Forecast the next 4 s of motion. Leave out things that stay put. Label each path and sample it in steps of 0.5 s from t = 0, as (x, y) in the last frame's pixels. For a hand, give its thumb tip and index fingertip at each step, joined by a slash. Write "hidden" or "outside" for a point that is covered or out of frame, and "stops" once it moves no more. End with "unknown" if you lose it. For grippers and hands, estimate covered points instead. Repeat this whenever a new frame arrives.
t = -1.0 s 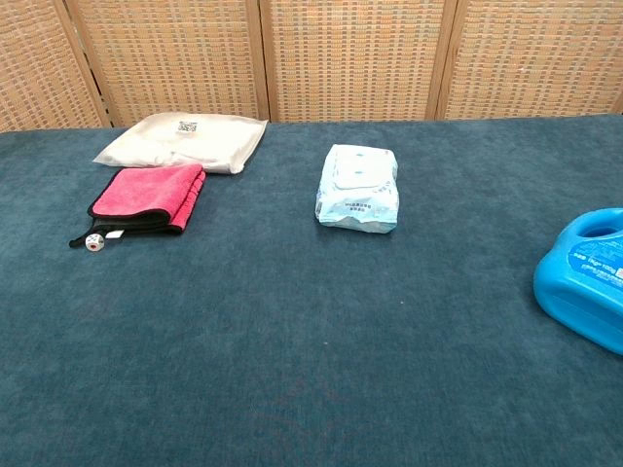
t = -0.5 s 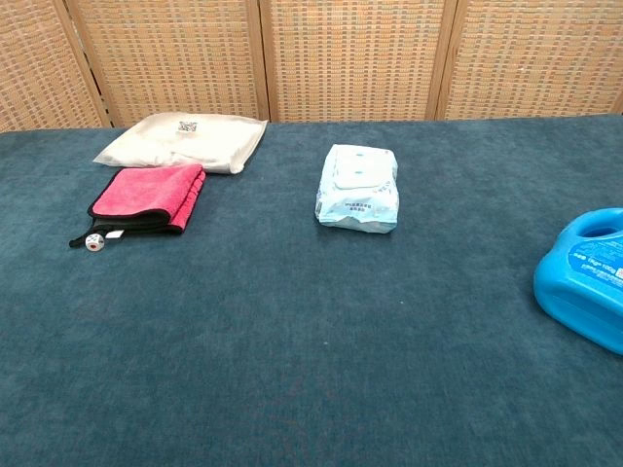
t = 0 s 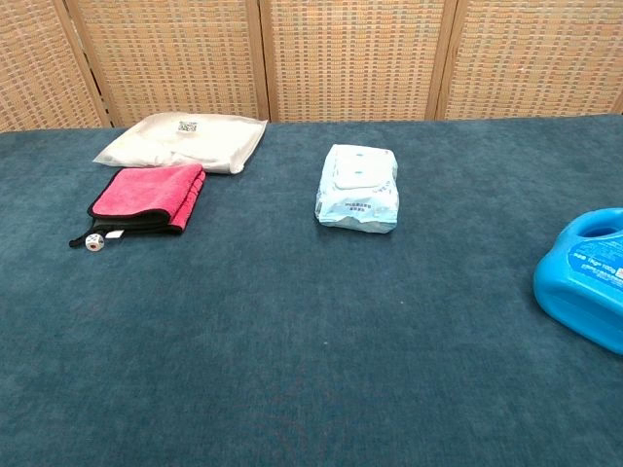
small white die: (94, 242) (94, 242) (94, 242) (94, 242) (91, 244) (86, 208) (84, 110) (123, 189) (72, 242)
left robot hand: outside (46, 197)/(62, 174) (72, 230)/(87, 211) (81, 247)/(94, 228) (88, 252)/(96, 235) (88, 216)/(93, 199) (84, 118)/(91, 100) (80, 84)/(50, 20) outside

